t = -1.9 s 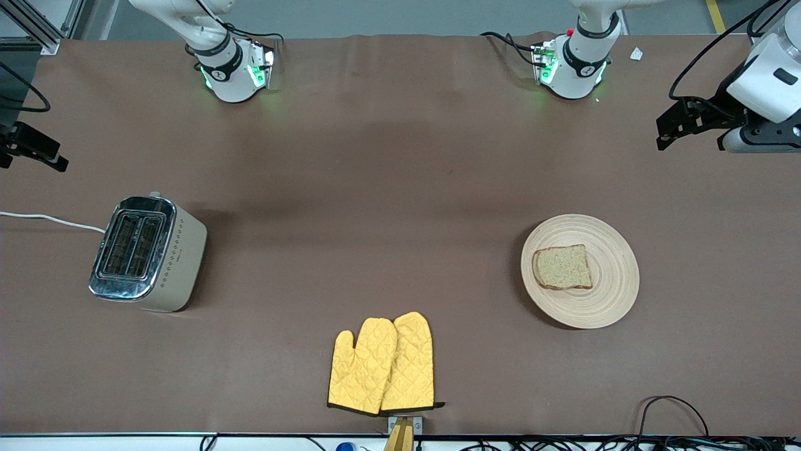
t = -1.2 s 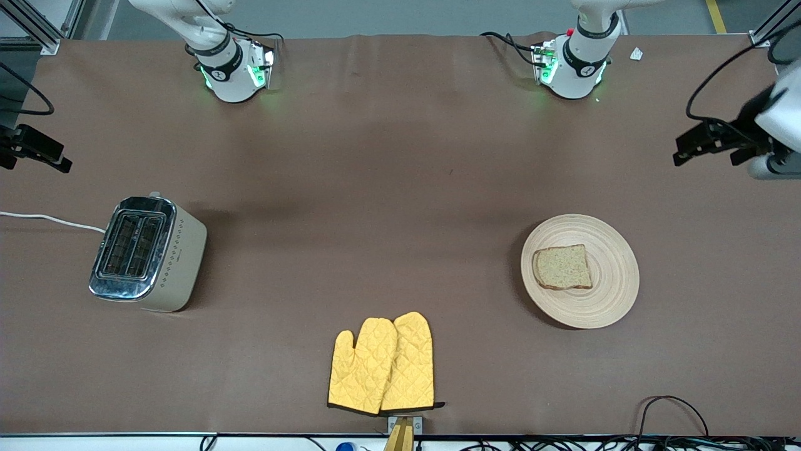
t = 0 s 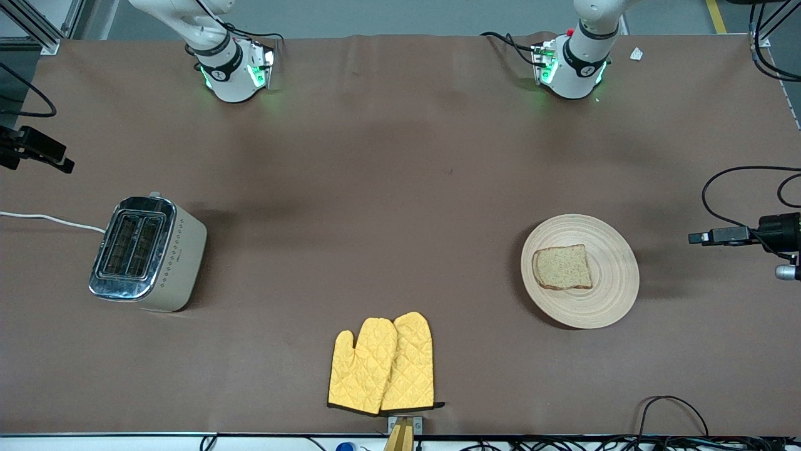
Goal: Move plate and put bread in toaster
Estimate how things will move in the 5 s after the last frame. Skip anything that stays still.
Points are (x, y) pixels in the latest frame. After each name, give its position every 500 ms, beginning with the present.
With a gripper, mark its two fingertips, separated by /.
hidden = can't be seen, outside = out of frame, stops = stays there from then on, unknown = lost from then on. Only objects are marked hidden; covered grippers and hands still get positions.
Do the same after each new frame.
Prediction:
round wooden plate: (579, 271) (579, 271) (579, 271) (579, 271) (579, 271) (574, 275) (527, 272) (469, 264) (415, 244) (374, 228) (378, 232)
slice of bread: (563, 267) (563, 267) (563, 267) (563, 267) (563, 267) (556, 273) (509, 269) (452, 260) (400, 241) (361, 226) (364, 229)
robot's left gripper: (690, 239)/(702, 242) (661, 254)/(665, 256) (643, 263)/(645, 265) (633, 268)/(634, 269) (623, 270)/(624, 270) (621, 272)/(622, 272) (584, 279)/(584, 280) (515, 273)/(516, 275) (455, 250)/(456, 251) (419, 232)/(420, 233) (423, 236)/(425, 237)

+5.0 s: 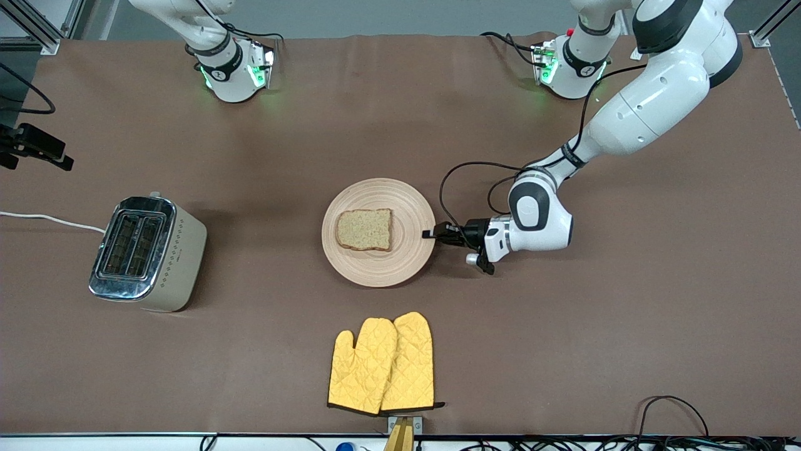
slice of bread: (364, 229) (365, 231) (366, 233) (367, 233) (367, 233) (367, 233) (367, 233) (369, 234) (371, 234) (346, 234) (271, 235)
robot's left gripper: (422, 235)/(424, 236) (422, 238)/(425, 240) (442, 266)/(454, 270) (539, 286)/(555, 289) (586, 256)/(618, 259) (624, 228)/(667, 228) (636, 188)/(687, 185) (642, 154)/(696, 153) (646, 144)/(701, 143) stops
robot's right gripper: (18, 164)/(70, 166) (60, 161)/(104, 159) (183, 195)/(222, 189) (283, 212)/(319, 210) (320, 226)/(352, 227) (329, 228)/(358, 230) (335, 230)/(354, 232) (339, 232)/(350, 233) (346, 231)/(348, 231) (324, 229)/(326, 229) (237, 227)/(241, 227)

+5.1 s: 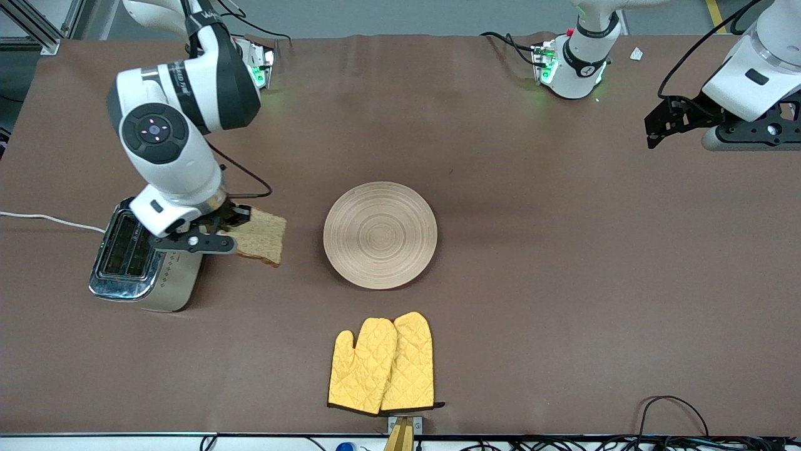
slice of bread: (255, 236) (181, 238) (151, 246) hidden hidden hidden hidden hidden hidden (141, 253) (141, 253)
robot's right gripper: (219, 227)/(223, 227) (143, 228)/(147, 228) (95, 230)/(99, 230) (81, 230)/(86, 230) (89, 227)/(93, 228) (90, 226)/(93, 227) (96, 230)/(99, 231) (102, 236)/(104, 236) (105, 242)/(130, 246) (83, 240)/(132, 242) (42, 213)/(91, 212)

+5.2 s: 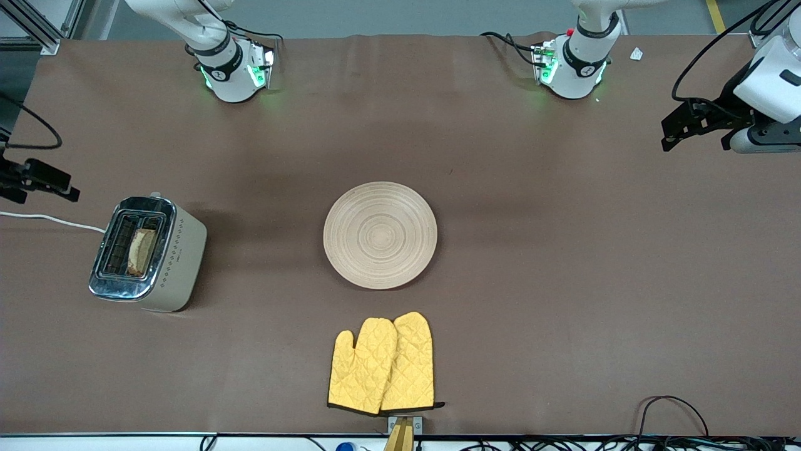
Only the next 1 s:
robot's right gripper: (26, 198)/(76, 196) (18, 179)/(68, 176) outside/(50, 167)

